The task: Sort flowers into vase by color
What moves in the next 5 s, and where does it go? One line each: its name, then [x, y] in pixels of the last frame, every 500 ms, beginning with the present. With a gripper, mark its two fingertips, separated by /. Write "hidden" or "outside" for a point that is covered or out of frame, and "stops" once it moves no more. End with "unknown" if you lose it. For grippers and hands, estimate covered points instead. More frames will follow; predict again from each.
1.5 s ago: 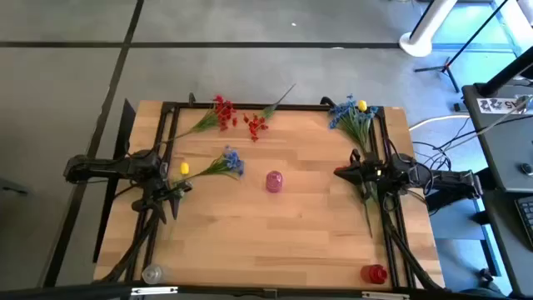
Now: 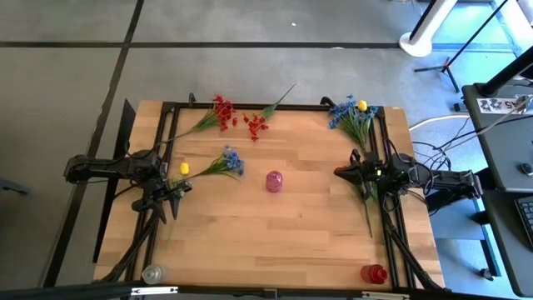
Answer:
red flower bunch: [359, 188] [359, 188] [359, 188] [359, 188] [359, 188] [359, 188] [359, 188] [358, 187] [336, 183] [321, 182] [313, 175]
yellow tulip: [371, 192] [371, 192] [371, 192] [371, 192] [371, 192] [371, 192] [371, 192] [371, 192] [361, 189] [351, 185] [344, 183]
robot's right gripper: [334, 174]/[334, 174] [334, 174]/[334, 174] [337, 167]/[337, 167] [333, 170]/[333, 169] [312, 182]/[312, 181] [323, 185]/[327, 180] [349, 183]/[361, 178] [351, 187]/[360, 182] [328, 182]/[328, 181] [319, 183]/[326, 178] [317, 184]/[320, 182]

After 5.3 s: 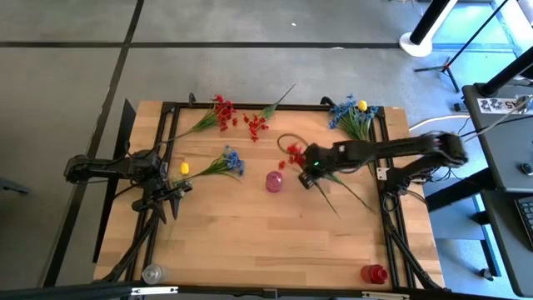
red flower bunch: [307, 172] [314, 155] [320, 138] [306, 138] [290, 143] [282, 150] [279, 156] stops
robot's left gripper: [174, 219]/[166, 223] [174, 219]/[166, 223] [174, 219]/[166, 223] [174, 219]/[166, 223] [174, 219]/[166, 223] [175, 219]/[167, 223] [181, 209]/[173, 215] [195, 195]/[189, 204] [234, 180]/[232, 188] [247, 152]/[249, 159] [256, 121]/[261, 125]
robot's right gripper: [305, 172]/[307, 171] [324, 144]/[325, 144] [315, 143]/[315, 142] [294, 149]/[294, 149] [281, 149]/[281, 148] [275, 159]/[276, 157] [277, 164]/[281, 154] [290, 168]/[295, 153] [305, 171]/[309, 157] [312, 190]/[314, 174] [312, 195]/[314, 179]

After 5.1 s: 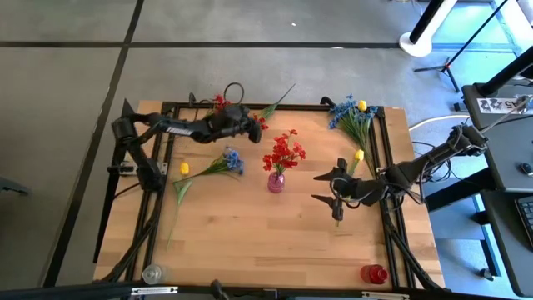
red flower bunch: [264, 116] [264, 116] [264, 116] [253, 130] [236, 197] [250, 220] [265, 242] [268, 236] [272, 229] [274, 194] [269, 168]
robot's left gripper: [258, 119]/[263, 123] [257, 126]/[262, 129] [254, 130]/[258, 131] [248, 129]/[248, 129] [233, 194]/[233, 194] [259, 230]/[259, 230] [264, 236]/[264, 236] [266, 235]/[266, 236] [257, 229]/[256, 234] [246, 206]/[245, 212] [242, 201]/[242, 206]
robot's right gripper: [312, 195]/[314, 179] [310, 192]/[314, 176] [309, 193]/[312, 178] [309, 197]/[312, 181] [311, 221]/[307, 203] [298, 237]/[298, 220] [285, 249]/[284, 232] [270, 246]/[271, 232] [271, 238]/[271, 236] [270, 194]/[270, 193] [264, 167]/[264, 166]

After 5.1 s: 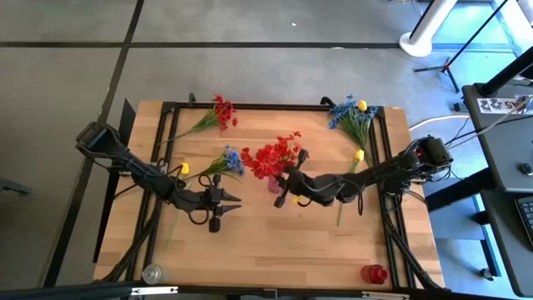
red flower bunch: [283, 155] [286, 159] [286, 161] [287, 162] [288, 164] [288, 165] [288, 165] [290, 166] [291, 166] [292, 166] [304, 166]
red flower bunch: [267, 165] [268, 163] [270, 169] [271, 174] [273, 179] [272, 175] [271, 170] [274, 178] [275, 182] [283, 181] [296, 167]
pink glass vase: [276, 182] [277, 187] [278, 190] [279, 192] [279, 193] [279, 193] [280, 193] [281, 194] [282, 194] [283, 194] [288, 192]
robot's right gripper: [265, 167]/[265, 166] [265, 166]/[266, 166] [267, 171]/[268, 170] [267, 173]/[268, 172] [271, 181]/[272, 180] [271, 179]/[271, 178] [270, 178]/[270, 177] [272, 182]/[276, 175] [279, 186]/[284, 177] [285, 185]/[286, 184] [302, 178]/[302, 178]

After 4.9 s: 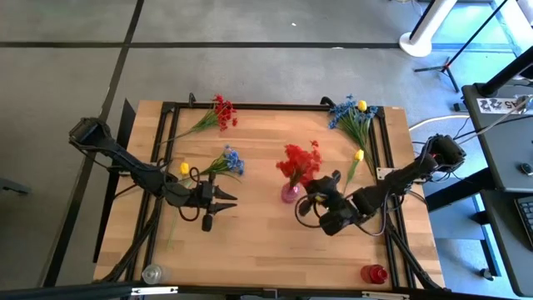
red flower bunch: [303, 164] [306, 172] [306, 179] stops
red flower bunch: [208, 120] [208, 120] [208, 120] [208, 120] [208, 120] [208, 121] [211, 122] [221, 107] [208, 147] [220, 186] [256, 211]
clear glass vase: [155, 274] [155, 274] [155, 274] [155, 274] [155, 272] [156, 266] stops
robot's left gripper: [238, 200]/[237, 204] [239, 194]/[239, 198] [228, 161]/[230, 165] [205, 130]/[208, 132] [199, 118]/[207, 123] [201, 120]/[209, 124] [207, 123]/[207, 123] [217, 109]/[217, 109] [217, 141]/[217, 141] [240, 190]/[240, 190] [269, 204]/[269, 204]
robot's right gripper: [300, 179]/[300, 178] [294, 186]/[300, 179] [291, 199]/[300, 185] [296, 212]/[303, 196] [298, 216]/[305, 200] [298, 227]/[303, 211] [298, 228]/[303, 211] [301, 226]/[305, 208] [298, 217]/[304, 200] [271, 224]/[275, 204] [264, 218]/[267, 200]

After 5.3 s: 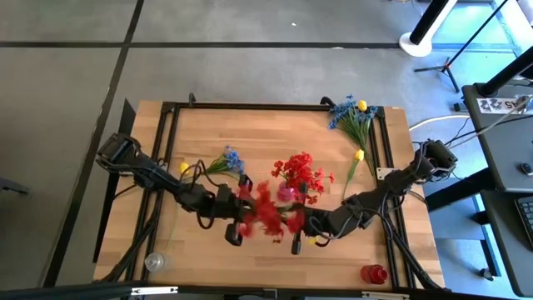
red flower bunch: [267, 214] [289, 205] [297, 201] [300, 200] [298, 195] [296, 195] [297, 190] [299, 183] [293, 180] [293, 185] [295, 188]
robot's left gripper: [270, 206]/[270, 209] [265, 185]/[266, 192] [270, 173]/[271, 177] [281, 179]/[282, 183] [279, 199]/[280, 203] stops
robot's right gripper: [267, 214]/[268, 211] [288, 204]/[289, 202] [288, 217]/[289, 217] [293, 211]/[293, 211] [288, 197]/[288, 196] [281, 198]/[281, 198] [286, 191]/[286, 190] [286, 186]/[287, 185] [286, 184]/[286, 183] [284, 188]/[285, 186] [275, 195]/[283, 181]

